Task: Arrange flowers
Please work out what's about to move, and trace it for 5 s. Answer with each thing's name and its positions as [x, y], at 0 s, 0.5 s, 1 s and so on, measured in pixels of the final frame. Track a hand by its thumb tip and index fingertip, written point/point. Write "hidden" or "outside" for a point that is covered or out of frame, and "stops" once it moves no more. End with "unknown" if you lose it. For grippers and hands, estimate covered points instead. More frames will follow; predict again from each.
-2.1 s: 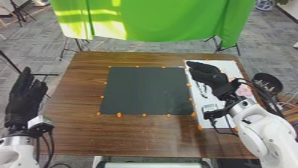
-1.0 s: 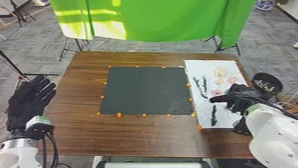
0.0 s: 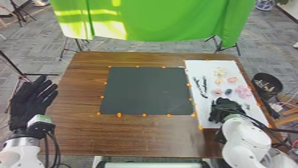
short green leafy sprig: [213, 114] [212, 113] [210, 112] [210, 111] [212, 110] [211, 110] [209, 111] [189, 103] [163, 101] [136, 102] [126, 107]
left black-gloved robot hand: [25, 83]/[44, 76] [28, 84]/[46, 77] [31, 85]/[48, 78] [33, 86]/[50, 79] [35, 86]/[52, 80] [37, 87]/[54, 81] [38, 88]/[55, 82] [36, 89]/[53, 83] [37, 89]/[54, 84] [40, 88]/[57, 84] [45, 97]/[60, 94]
right black-gloved robot hand: [210, 119]/[212, 114] [208, 117]/[215, 111] [206, 115]/[217, 109] [206, 114]/[218, 107] [211, 116]/[216, 112] [212, 116]/[215, 114] [211, 115]/[214, 116] [192, 109]/[195, 109] [165, 104]/[168, 103] [138, 103]/[139, 98] [129, 106]/[129, 101]

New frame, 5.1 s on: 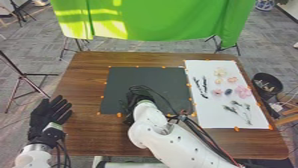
left black-gloved robot hand: [46, 99]/[61, 96] [40, 99]/[55, 95] [37, 99]/[53, 95] [40, 99]/[56, 94] [43, 98]/[59, 94] [43, 98]/[59, 94] [43, 99]/[58, 94] [41, 102]/[56, 97] [38, 104]/[53, 99] stops
right black-gloved robot hand: [128, 107]/[128, 102] [129, 103]/[133, 97] [130, 103]/[134, 96] [128, 108]/[129, 101] [126, 114]/[125, 106] [122, 107]/[126, 104] [128, 99]/[136, 97] [176, 80]/[178, 75] [219, 78]/[221, 69] [245, 97]/[256, 86] [240, 110]/[256, 102]

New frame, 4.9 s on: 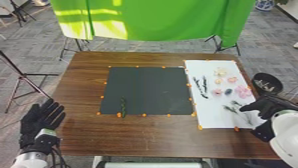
branched stem with green buds: [239, 111] [239, 111] [239, 111] [237, 108] [236, 105] [210, 104] [179, 103] [152, 98] [146, 93] [146, 95] [145, 96]
left black-gloved robot hand: [36, 105]/[52, 99] [37, 105]/[53, 100] [38, 106]/[54, 100] [39, 105]/[55, 100] [40, 105]/[55, 99] [45, 98]/[60, 93] [50, 91]/[65, 87] [57, 86]/[72, 82] [63, 86]/[78, 82] [61, 87]/[76, 83] [59, 90]/[74, 86]
right black-gloved robot hand: [240, 110]/[257, 101] [241, 113]/[254, 106] [243, 109]/[253, 112] [240, 109]/[249, 111] [237, 108]/[244, 110] [212, 104]/[218, 104] [181, 102]/[186, 100] [154, 99]/[158, 96] [149, 95]/[154, 93] [149, 93]/[156, 95] [149, 98]/[154, 98]

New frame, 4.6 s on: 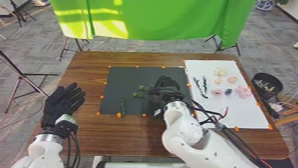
forked dark green sprig: [201, 87] [201, 87] [201, 87] [201, 87] hidden [201, 87] [201, 87] [201, 87] [198, 87] [192, 86] [169, 95]
left black-gloved robot hand: [61, 87]/[75, 84] [59, 90]/[74, 87] [58, 92]/[73, 88] [58, 93]/[73, 90] [57, 93]/[73, 89] [58, 95]/[73, 91] [59, 95]/[74, 92] [61, 96]/[75, 92] [61, 96]/[75, 93] [58, 97]/[73, 93] [56, 93]/[71, 90]
right black-gloved robot hand: [149, 93]/[156, 95] [150, 100]/[154, 98] [148, 104]/[152, 100] [145, 106]/[152, 102] [177, 82]/[189, 77] [190, 85]/[199, 79] [196, 89]/[200, 83] [198, 90]/[200, 85] [196, 90]/[199, 86] [189, 86]/[194, 86] [168, 97]/[172, 95]

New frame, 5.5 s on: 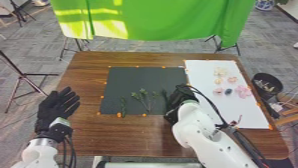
small pink flower: [219, 91] [219, 91] [219, 91] [219, 91] [219, 91] [219, 91] hidden [193, 90] [147, 95] [117, 99] [114, 101]
left black-gloved robot hand: [54, 91]/[69, 88] [51, 94]/[66, 90] [51, 95]/[66, 91] [50, 95]/[65, 91] [52, 94]/[67, 90] [53, 94]/[69, 90] [55, 94]/[70, 90] [58, 95]/[73, 91] [63, 96]/[78, 92] [68, 95]/[82, 92] [69, 92]/[84, 89]
right black-gloved robot hand: [168, 103]/[171, 99] [167, 105]/[170, 101] [167, 101]/[173, 100] [191, 91]/[201, 88] [213, 90]/[219, 88] [215, 97]/[218, 92] [212, 93]/[215, 91] [189, 89]/[193, 89] [145, 95]/[146, 92] [118, 100]/[116, 95] [115, 102]/[113, 98]

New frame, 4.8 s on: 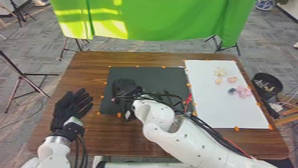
small pink flower: [115, 99] [114, 103] [112, 105] stops
left black-gloved robot hand: [69, 92]/[84, 89] [69, 92]/[84, 89] [66, 93]/[79, 90] [60, 94]/[73, 91] [51, 95]/[66, 91] [52, 96]/[67, 91] [53, 96]/[68, 91] [54, 97]/[69, 92] [55, 97]/[70, 92] [55, 97]/[70, 92] [57, 99]/[71, 95]
right black-gloved robot hand: [115, 101]/[114, 97] [115, 104]/[112, 99] [114, 104]/[112, 97] [139, 96]/[139, 87] [180, 83]/[184, 71] [198, 87]/[203, 79] [216, 92]/[221, 87] [225, 94]/[231, 92] [223, 92]/[229, 92] [221, 91]/[227, 92] [194, 84]/[200, 86]

